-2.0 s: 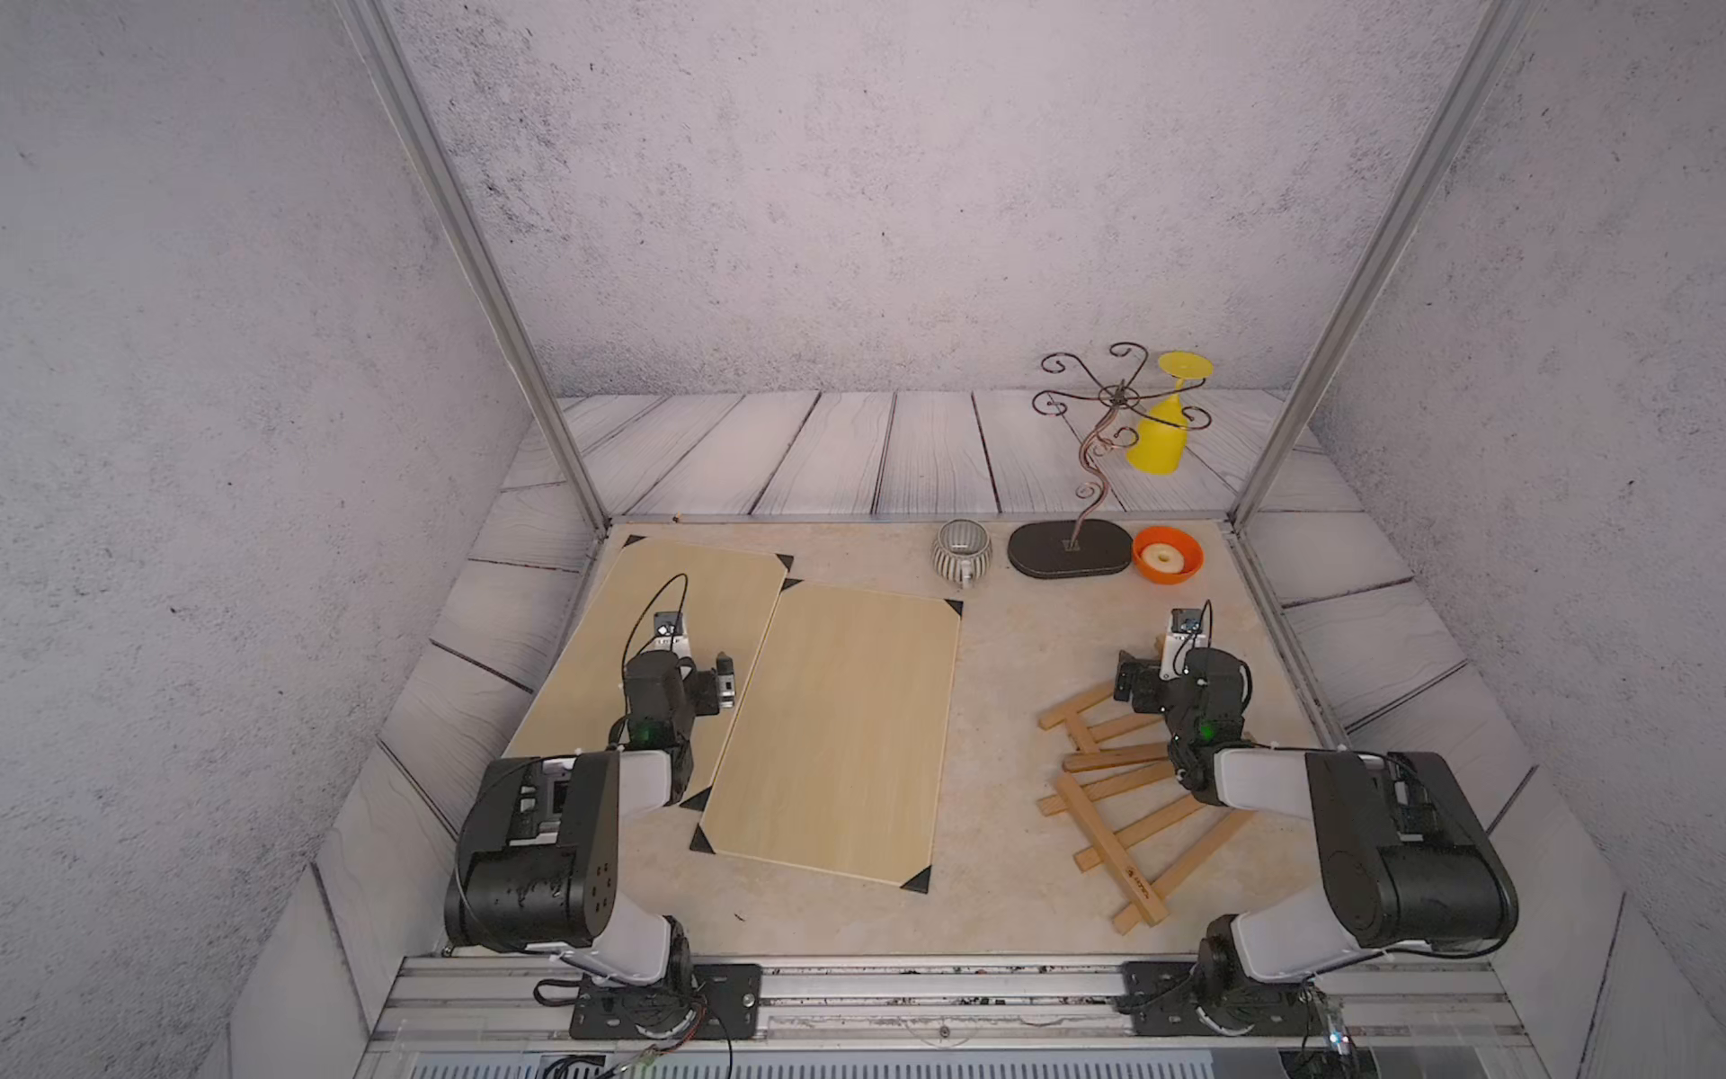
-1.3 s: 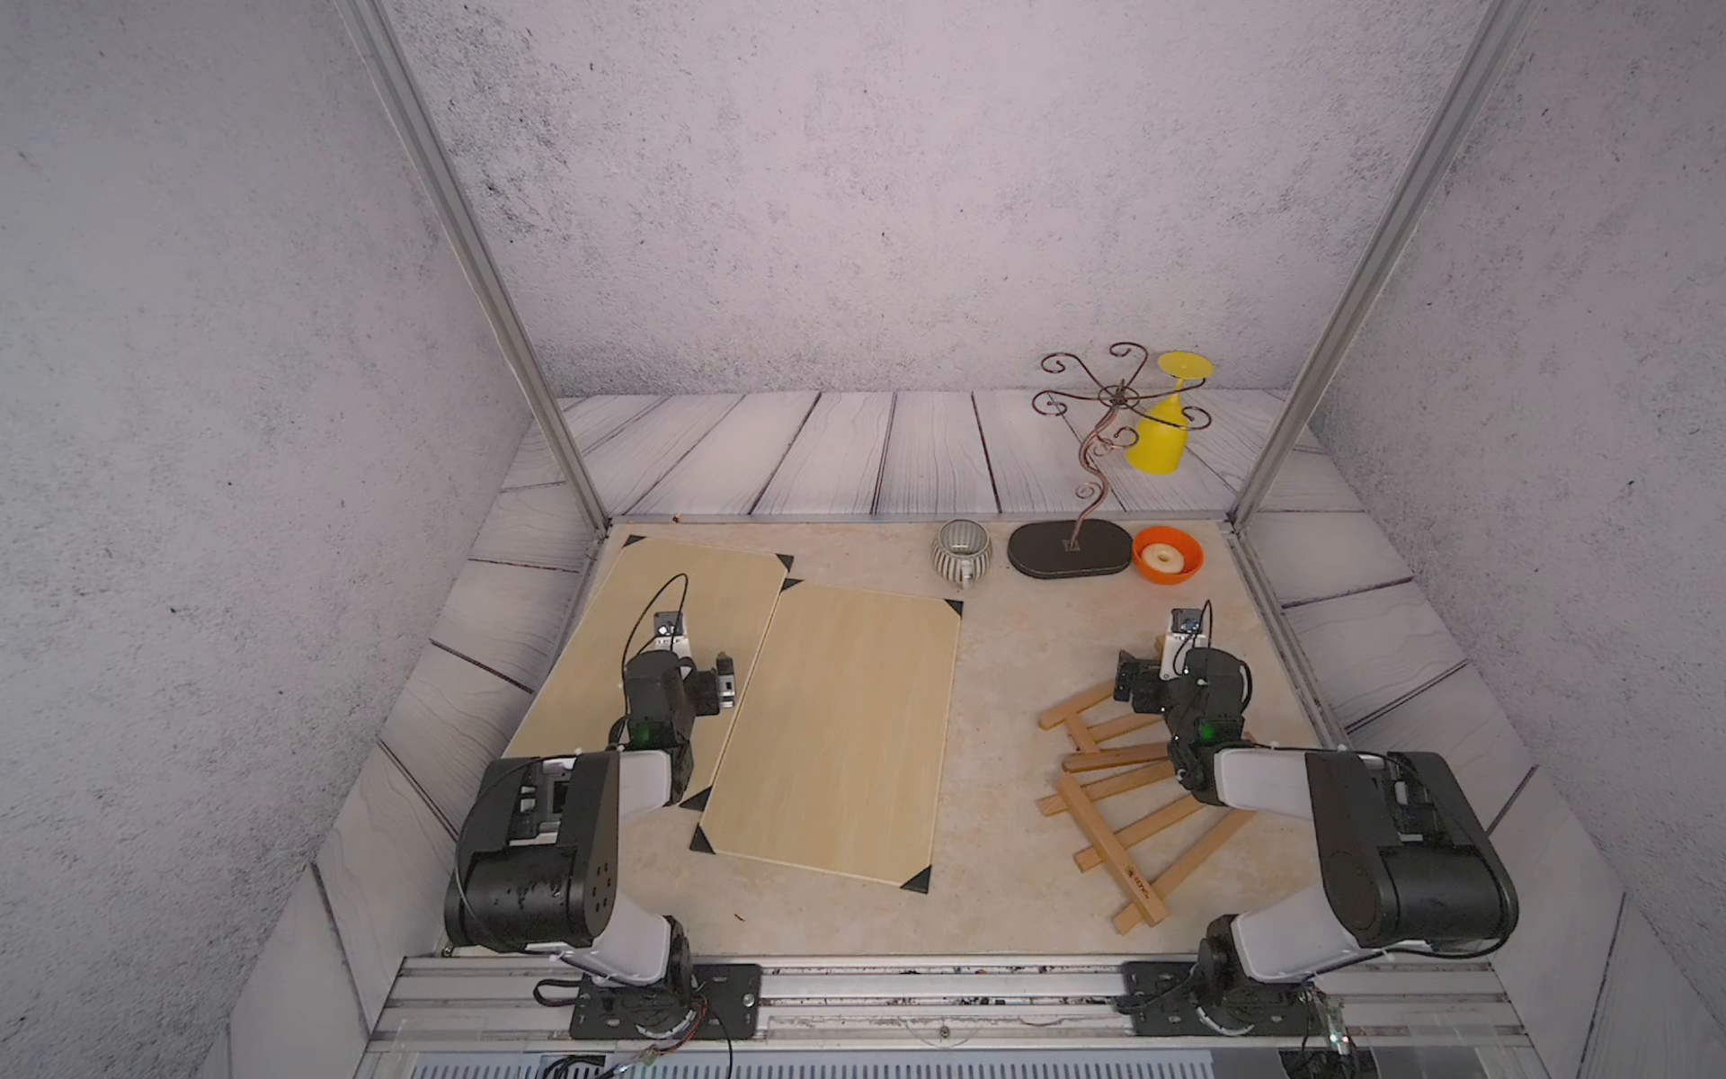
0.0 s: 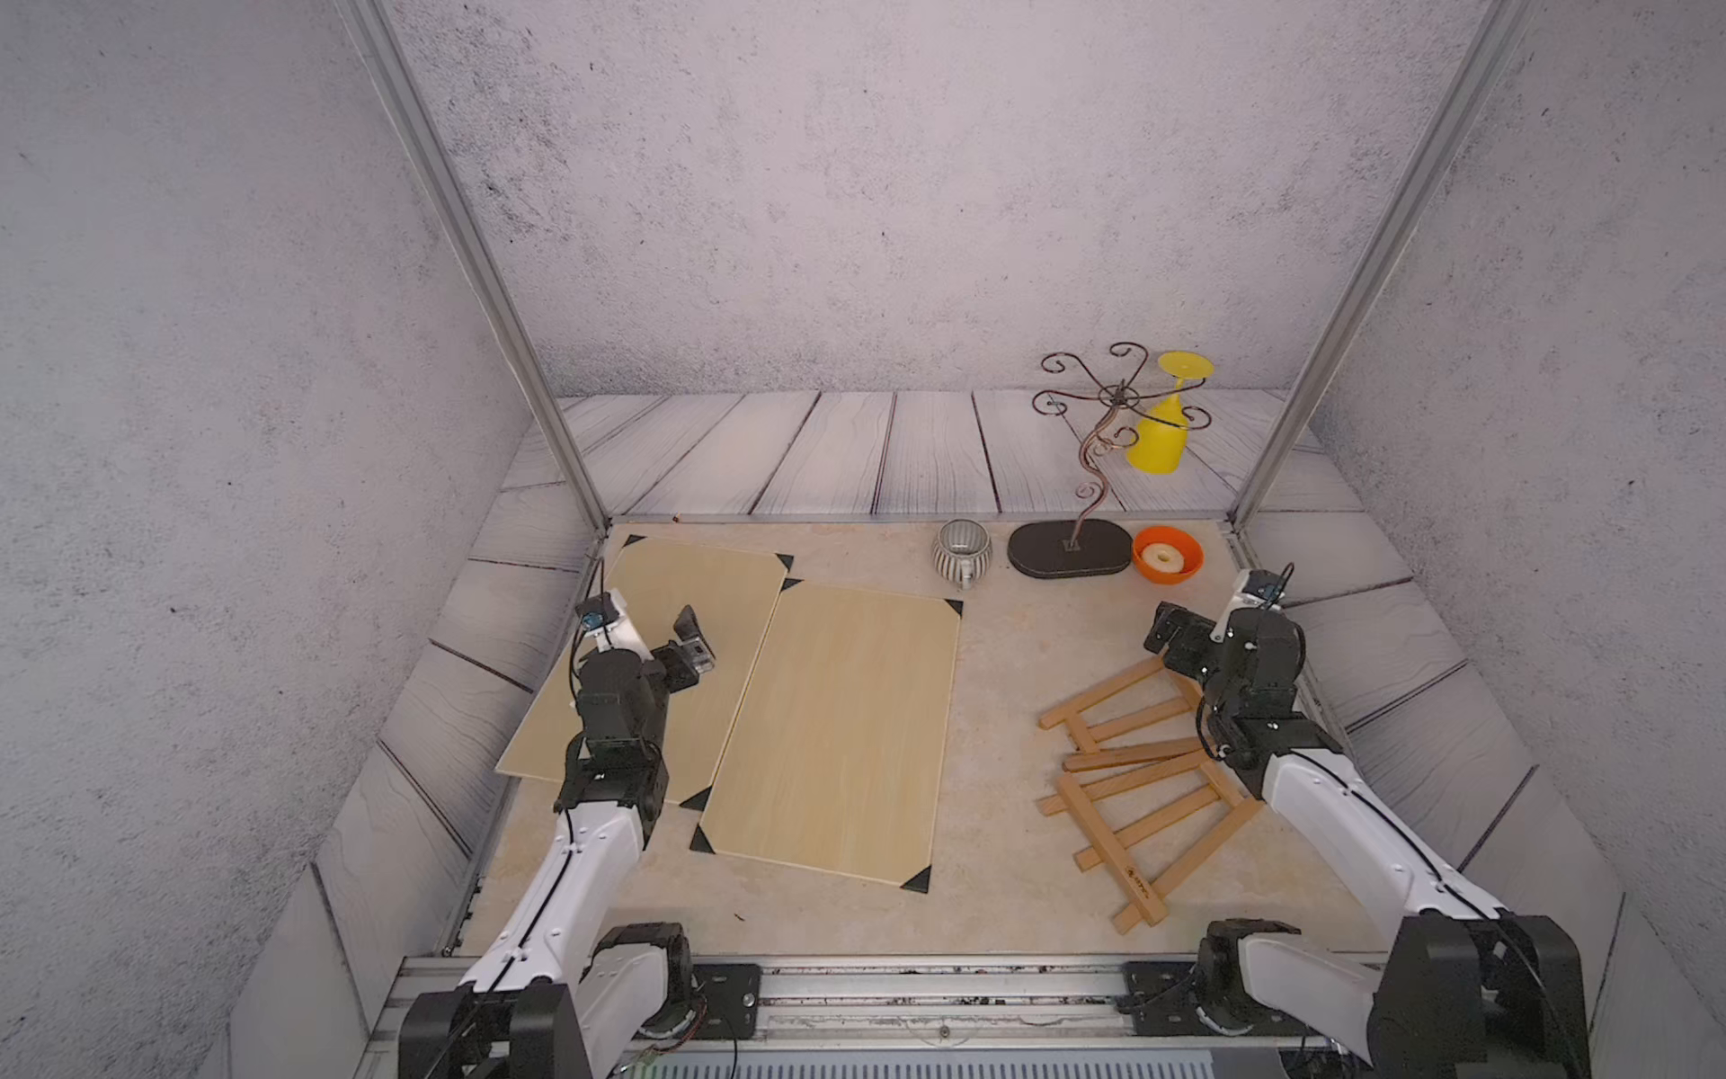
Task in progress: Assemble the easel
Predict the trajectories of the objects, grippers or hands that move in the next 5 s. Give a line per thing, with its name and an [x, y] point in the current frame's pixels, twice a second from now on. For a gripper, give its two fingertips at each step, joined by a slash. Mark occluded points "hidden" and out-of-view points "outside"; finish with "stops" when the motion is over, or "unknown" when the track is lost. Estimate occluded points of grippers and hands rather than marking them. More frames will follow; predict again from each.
wooden easel: [1143, 731] [1143, 731] [1143, 731] [1142, 731] [1137, 724] [1129, 707] [1118, 687] [1106, 666] [1108, 666] [1098, 661] [1095, 652]
wooden easel: [1152, 825] [1152, 825] [1152, 825] [1152, 825] [1142, 834] [1119, 854] stops
robot's left gripper: [620, 635]/[687, 611] [670, 673]/[726, 642] [768, 694]/[827, 683] [798, 700]/[858, 698] [800, 700]/[861, 699] [800, 698]/[861, 699] [856, 686]/[906, 699] [987, 677]/[1024, 701] [1019, 658]/[1053, 689] [1044, 657]/[1072, 681] [1056, 657]/[1067, 665]
robot's right gripper: [1164, 608]/[1230, 636] [1133, 644]/[1199, 672] [1061, 711]/[1124, 712] [1060, 732]/[1103, 729] [1061, 723]/[1079, 722] [1044, 695]/[1057, 695] [1049, 627]/[1062, 630] [1058, 601]/[1068, 609] [1083, 589]/[1089, 599] [1086, 580]/[1089, 592] [1093, 570]/[1095, 582]

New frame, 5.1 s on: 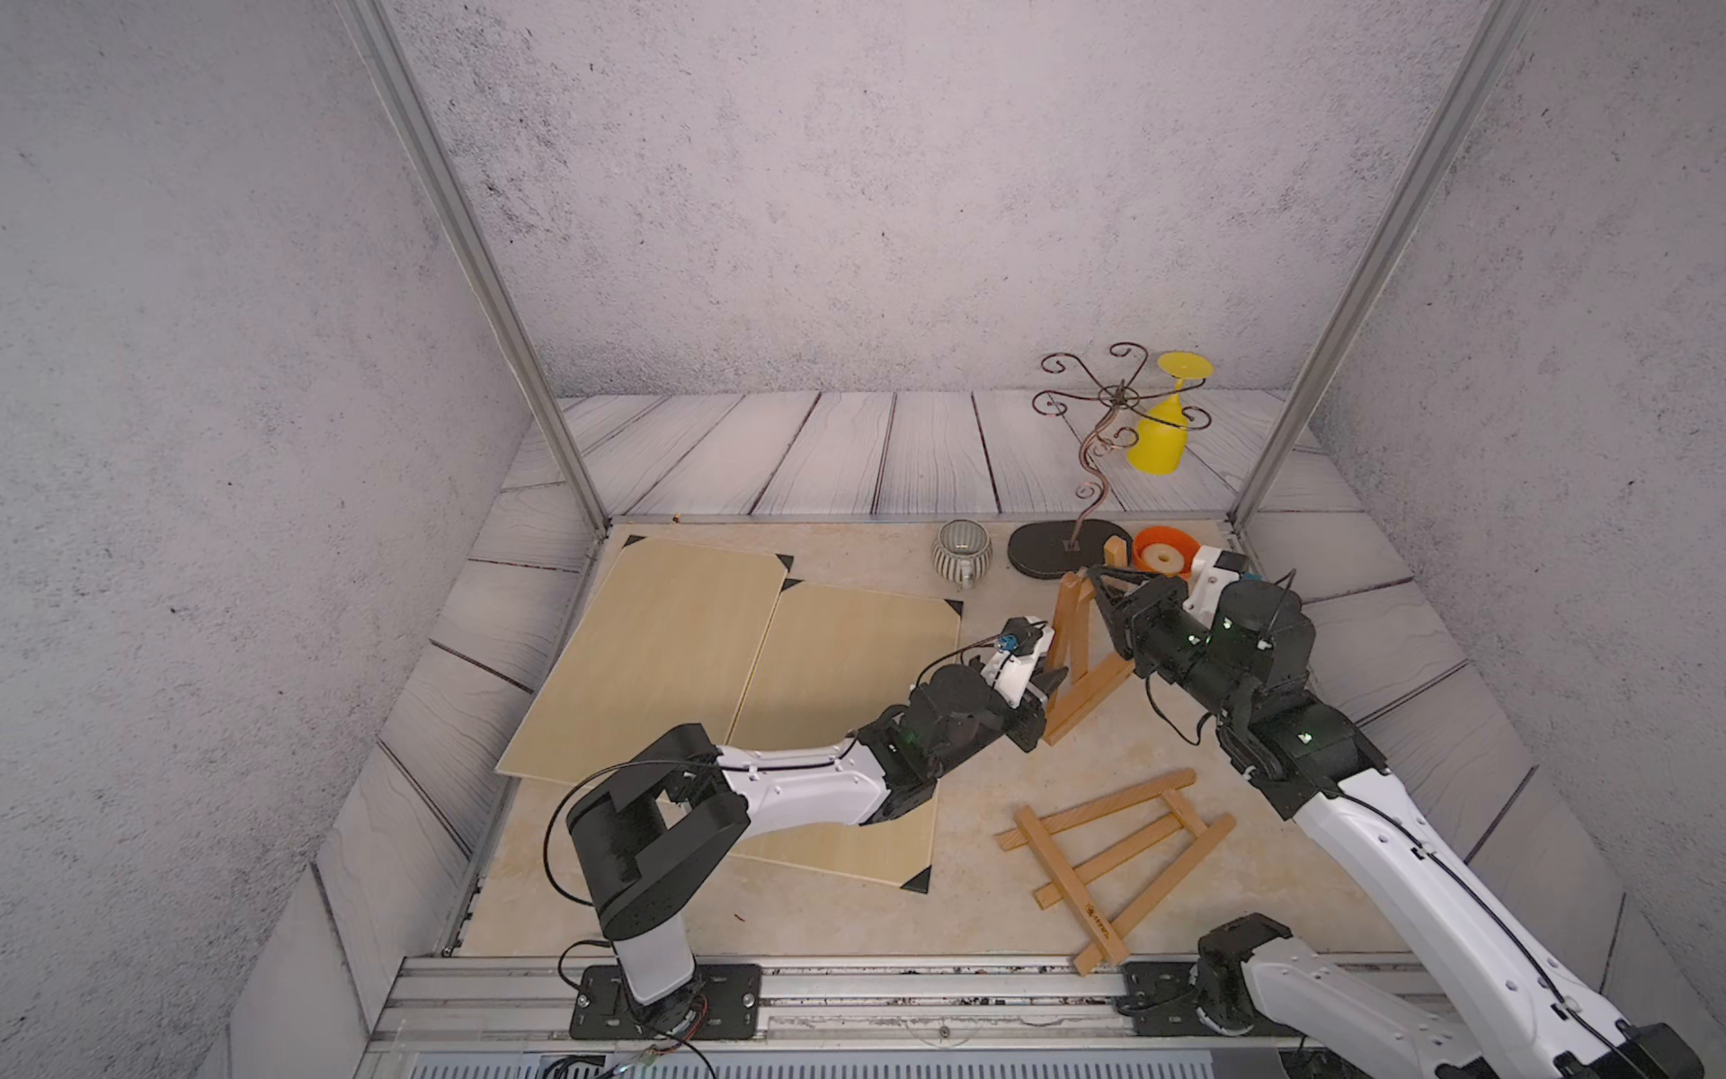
wooden easel: [1095, 650] [1022, 596] [963, 552] [962, 545] [961, 539] [961, 534] [966, 533] stops
robot's left gripper: [1053, 658]/[1064, 666] [966, 597]/[977, 602] [921, 565]/[931, 566] [918, 553]/[926, 551] [918, 547]/[926, 545] [923, 550]/[929, 547] [931, 550]/[937, 546] stops
robot's right gripper: [1093, 569]/[1096, 587] [1091, 561]/[1115, 599] [1015, 651]/[1048, 672] [992, 644]/[1015, 665] [1003, 625]/[1021, 647] [1003, 633]/[1022, 658] [1014, 651]/[1031, 673] [1014, 613]/[1028, 630] [993, 611]/[1010, 633] [972, 587]/[990, 610] [960, 591]/[980, 614]

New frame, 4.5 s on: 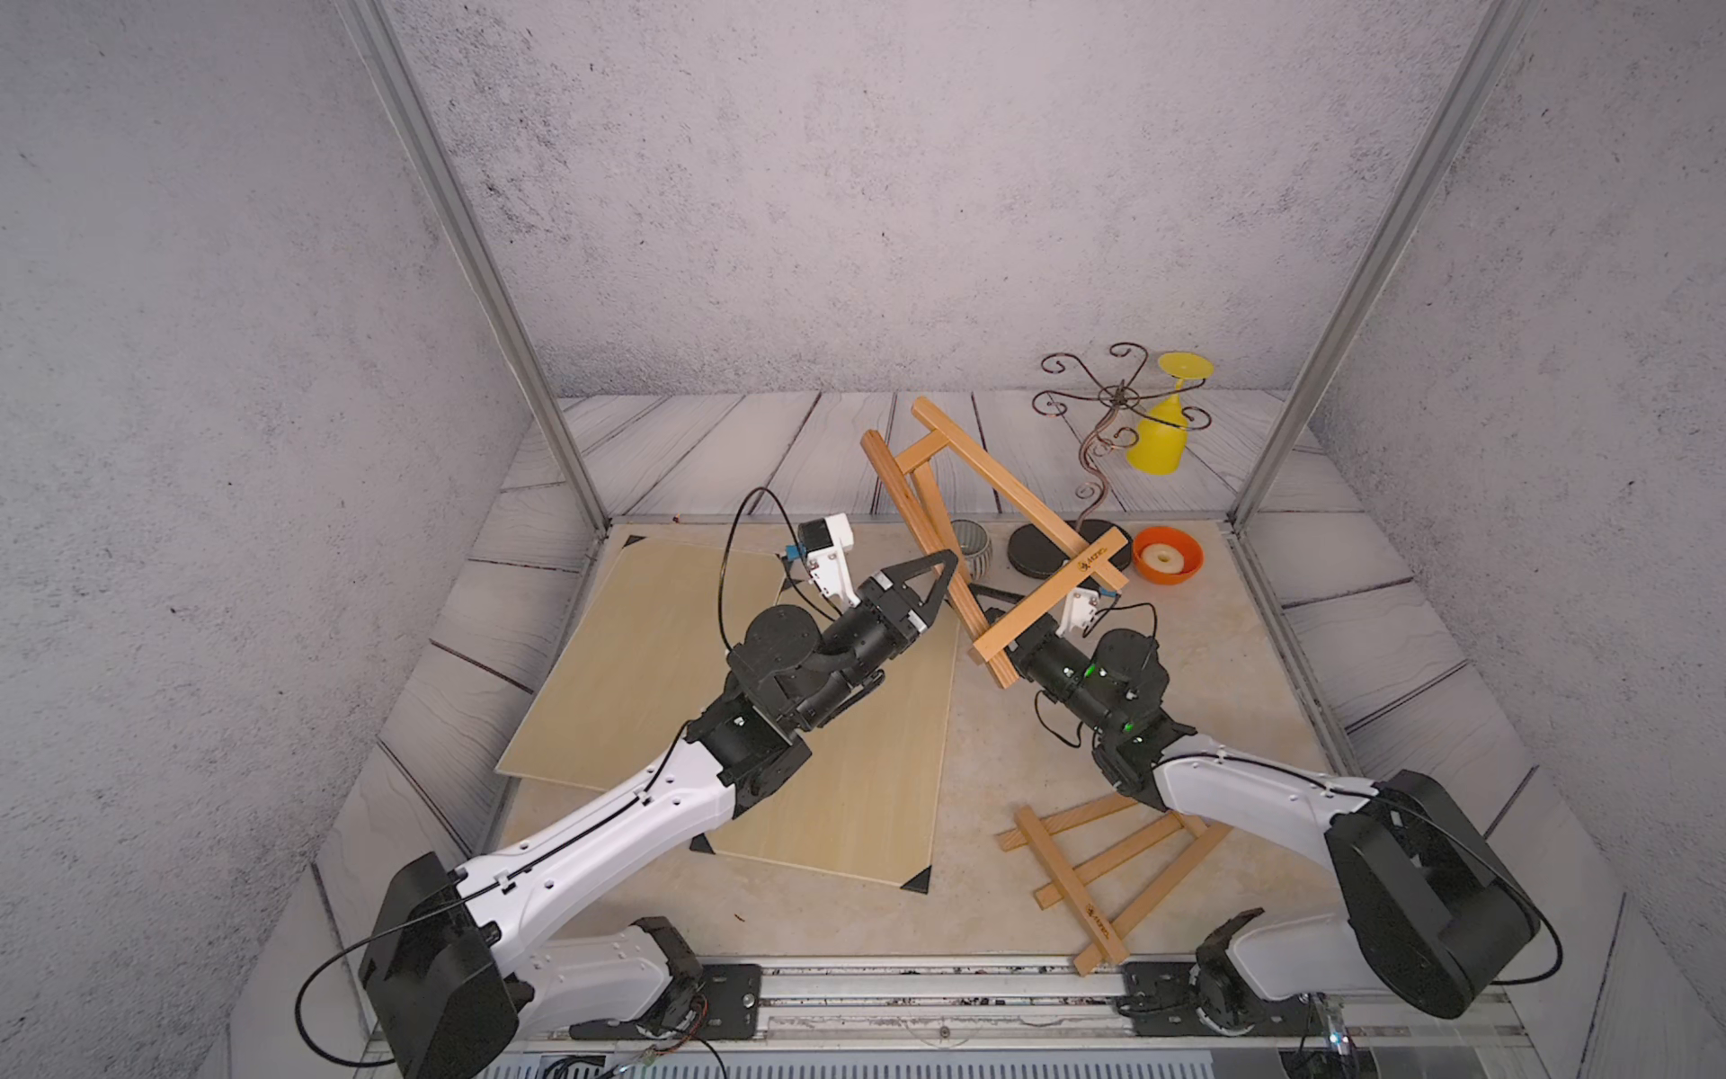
wooden easel: [984, 539] [979, 536] [973, 532] [962, 526] [930, 515] [979, 577] [991, 589] [999, 598] [1002, 603] [1006, 604] [1021, 602]
robot's left gripper: [948, 558]/[952, 553] [940, 556]/[944, 551] [937, 551]/[940, 546] [934, 554]/[938, 549] [896, 534]/[903, 533] [940, 589]/[947, 596] [958, 601]/[965, 609] [964, 607]/[970, 614] [969, 608]/[976, 614] stops
robot's right gripper: [972, 587]/[990, 610] [960, 591]/[980, 614] [949, 594]/[973, 615] [955, 601]/[986, 622] [1061, 630]/[1119, 654] [1073, 644]/[1143, 644] [1045, 635]/[1104, 628] [1037, 608]/[1084, 600] [1037, 601]/[1067, 594] stops

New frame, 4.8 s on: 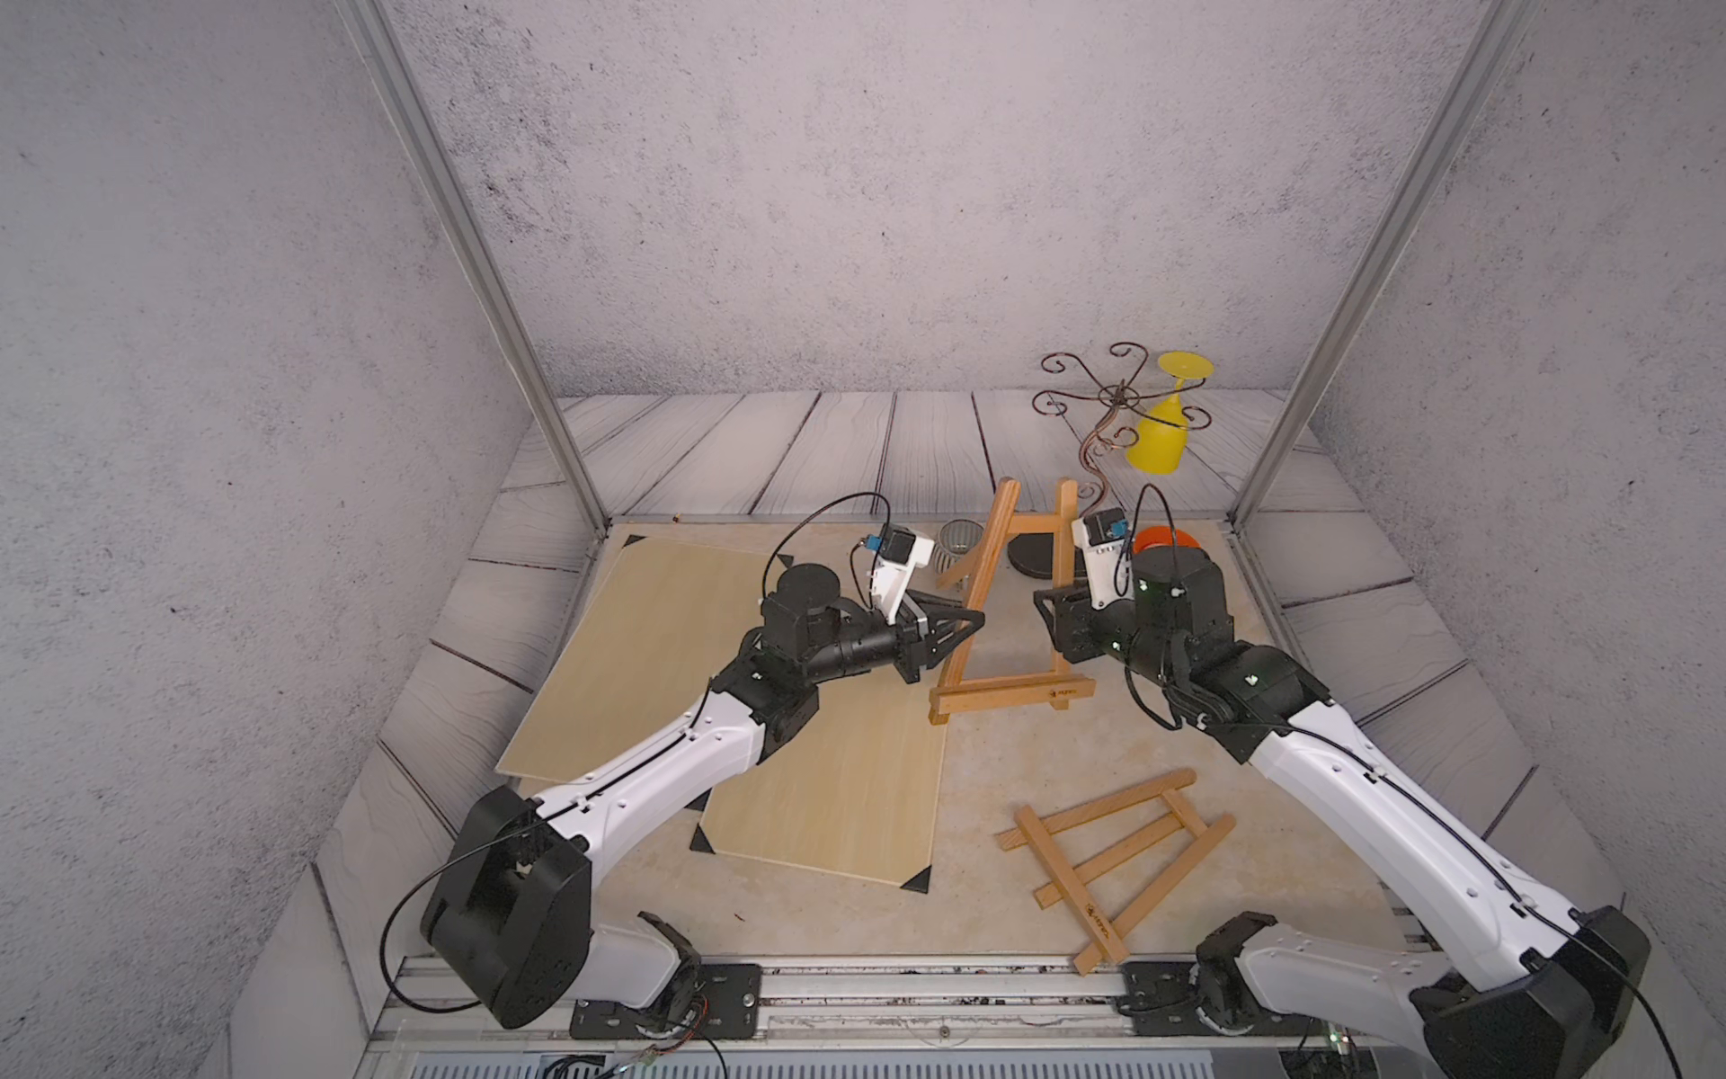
wooden easel: [1011, 604] [1036, 599] [1060, 593] [1084, 588] [1071, 591] [1087, 596] stops
robot's left gripper: [976, 609]/[982, 614] [979, 611]/[985, 617] [931, 592]/[973, 616] [895, 607]/[953, 627] [889, 609]/[949, 626] [889, 613]/[949, 629] [846, 633]/[909, 644] [715, 765]/[781, 743] [681, 819]/[744, 781] [695, 829]/[756, 789] [757, 824]/[820, 796]
robot's right gripper: [1039, 595]/[1074, 586] [1048, 592]/[1063, 589] [1116, 595]/[1132, 594] [1125, 591]/[1140, 593] [1113, 595]/[1127, 597] [1121, 595]/[1141, 601] [1109, 595]/[1176, 621] [1020, 695]/[1086, 714] [973, 739]/[1035, 752] stops

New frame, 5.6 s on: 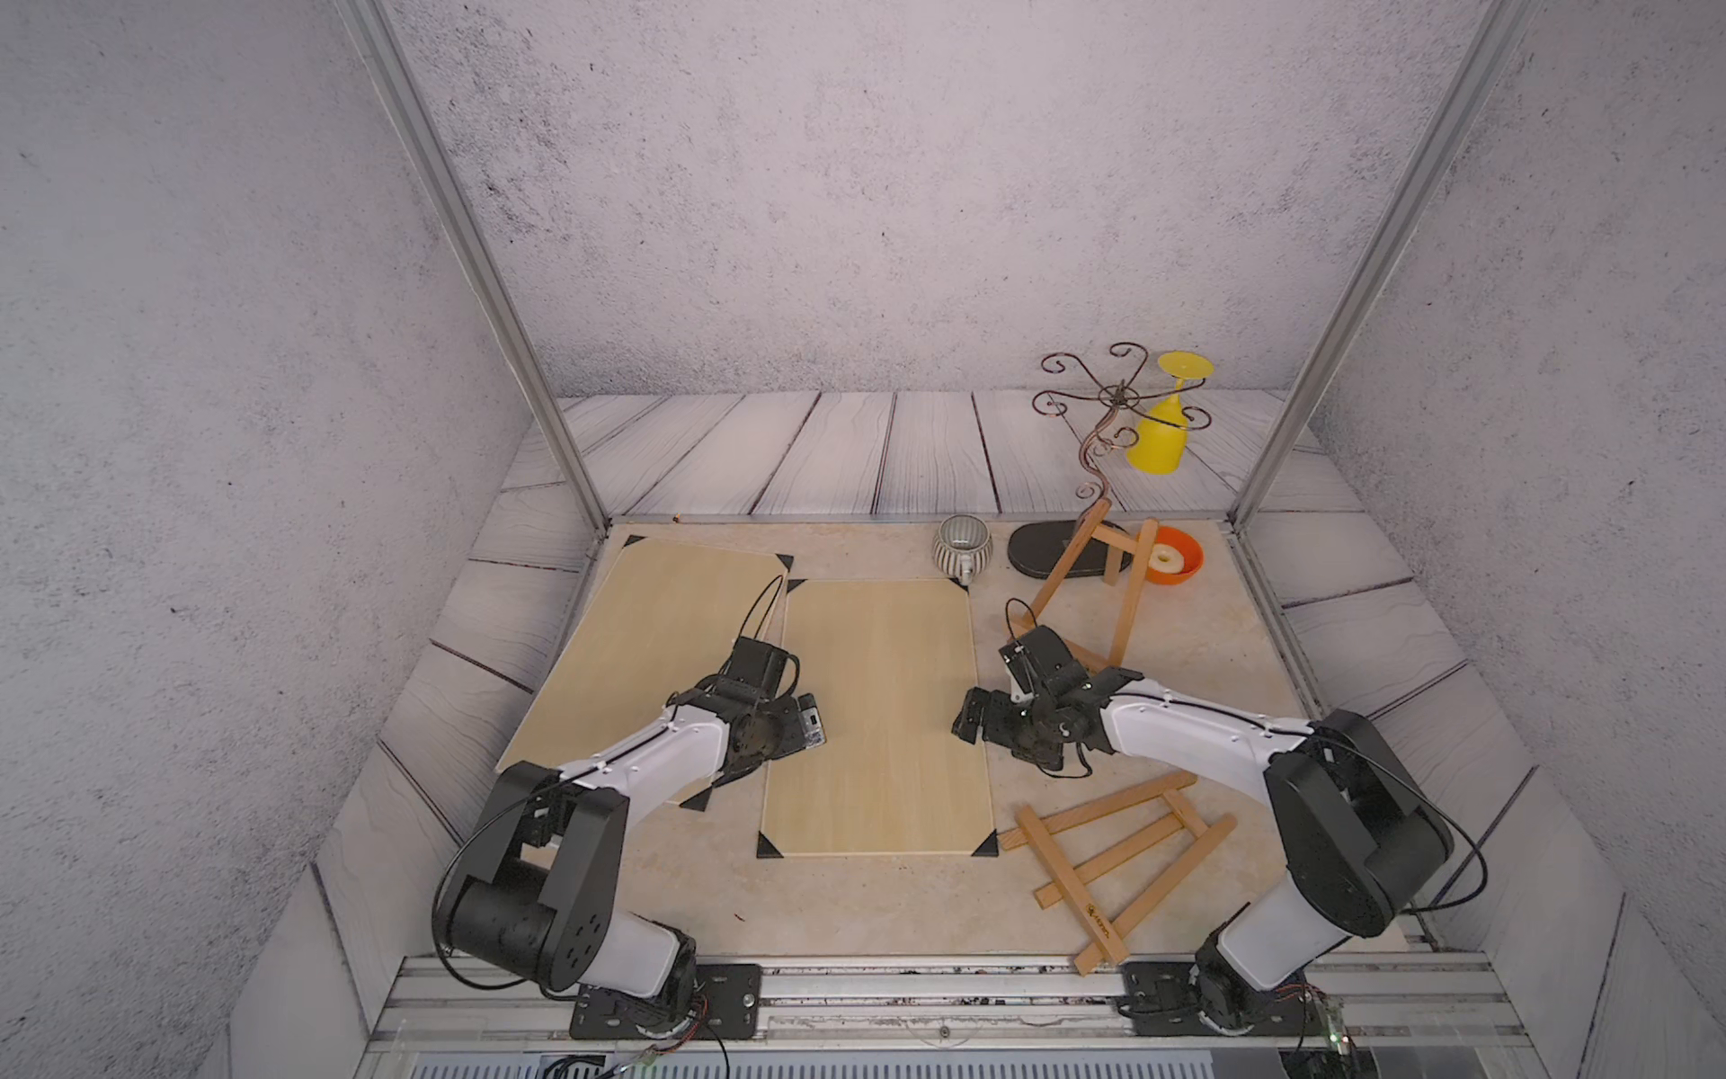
robot's left gripper: [755, 751]/[816, 728] [762, 743]/[821, 723] [771, 731]/[826, 711] [765, 730]/[820, 714] [766, 736]/[822, 720] [769, 738]/[822, 720] [759, 742]/[810, 722] [757, 750]/[809, 729] [756, 758]/[807, 737] [775, 768]/[824, 746] [780, 775]/[828, 751]
robot's right gripper: [955, 729]/[1015, 750] [939, 731]/[995, 754] [928, 728]/[981, 754] [925, 734]/[973, 760] [938, 733]/[994, 756] [926, 728]/[975, 752] [925, 731]/[963, 766] [928, 749]/[963, 788] [927, 736]/[958, 777] [923, 727]/[954, 755] [940, 730]/[957, 740]

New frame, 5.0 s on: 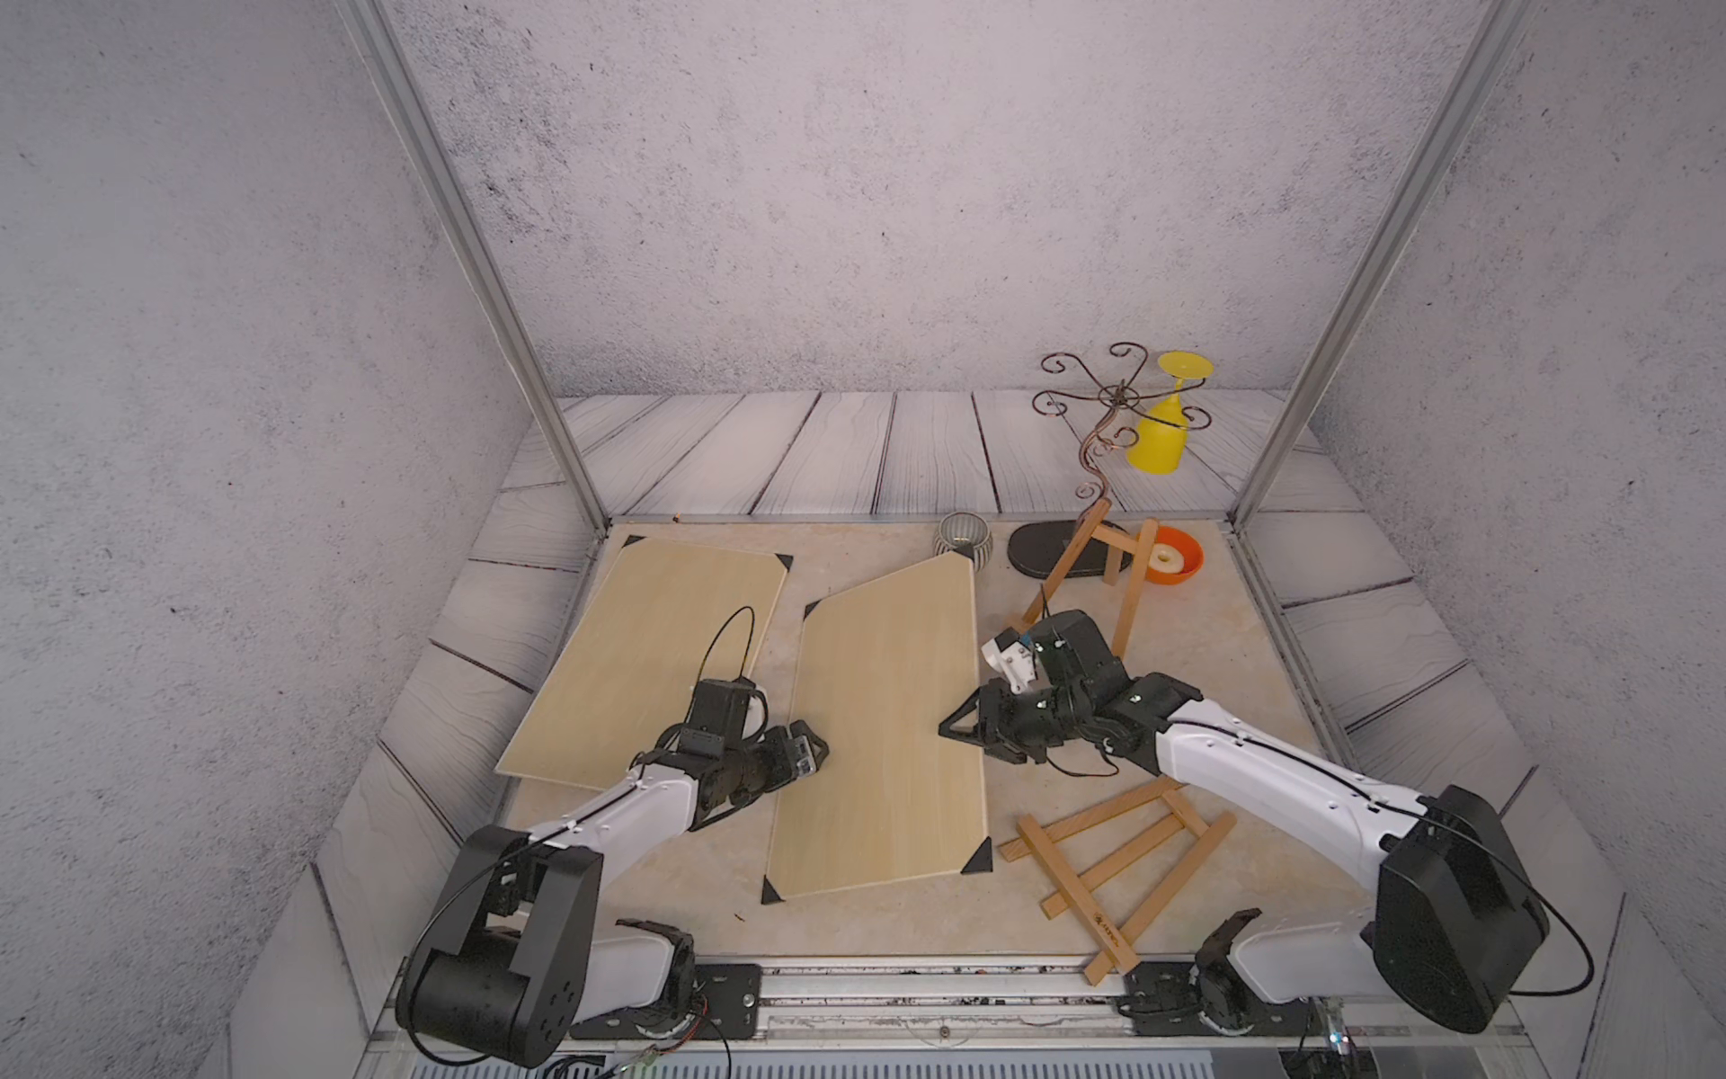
wooden board with black corners: [885, 731] [887, 715] [925, 697] [958, 681] [974, 676] [989, 670] [988, 667] [968, 649] stops
robot's left gripper: [780, 775]/[828, 751] [783, 779]/[829, 755] [776, 745]/[825, 725] [756, 674]/[808, 661] [767, 616]/[820, 614] [775, 578]/[831, 591] [771, 515]/[825, 537] [757, 479]/[808, 480] [773, 470]/[818, 466] [798, 476]/[834, 471] [809, 481]/[840, 478]
robot's right gripper: [940, 730]/[957, 740] [946, 713]/[950, 715] [959, 688]/[964, 689] [1002, 645]/[1008, 644] [1039, 609]/[1045, 606] [1014, 633]/[1019, 630] [1009, 630]/[1014, 626] [985, 608]/[989, 604] [985, 607]/[989, 603] [977, 606]/[982, 602] [963, 598]/[983, 579]

